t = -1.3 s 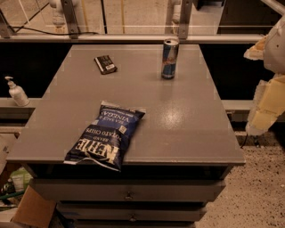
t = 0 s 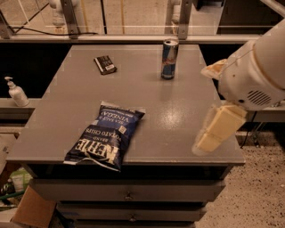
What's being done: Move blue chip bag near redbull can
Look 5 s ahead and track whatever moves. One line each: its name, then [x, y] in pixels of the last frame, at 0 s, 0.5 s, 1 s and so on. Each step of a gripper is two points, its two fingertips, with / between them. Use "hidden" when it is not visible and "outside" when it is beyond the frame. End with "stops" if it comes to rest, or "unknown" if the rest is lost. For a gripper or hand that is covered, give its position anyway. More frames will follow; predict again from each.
blue chip bag: [106, 135] [106, 135] [106, 135] [106, 135] [102, 135] [100, 137] [98, 139] [103, 137] [121, 129] [134, 122] [147, 114]
robot gripper with yellow fingers: [198, 151]/[203, 72] [162, 159]/[170, 83] [136, 164]/[149, 92] [119, 168]/[136, 101] [109, 164]/[127, 110] [116, 150]/[128, 115] [123, 137]/[129, 120] [133, 125]/[135, 120] [149, 114]/[150, 110] [160, 105]/[161, 101] [171, 97]/[173, 93]

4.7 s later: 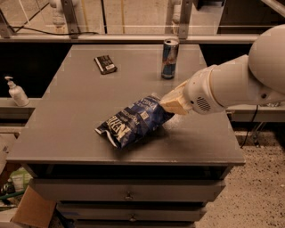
blue chip bag: [135, 121] [152, 110] [167, 97] [172, 87] [176, 78] [178, 76] [177, 77] [174, 80] [174, 82] stops
redbull can: [170, 59] [170, 59] [170, 59] [169, 59] [168, 57] [168, 57] [167, 56] stops
robot gripper with yellow fingers: [161, 104]/[162, 100] [176, 93]/[177, 89] [189, 80]/[190, 76] [192, 70]/[193, 67] [195, 61]/[196, 58] [196, 59]/[197, 56] [196, 61]/[197, 59] [191, 69]/[197, 61] [179, 82]/[199, 60] [187, 87]/[212, 58] [199, 92]/[228, 58]

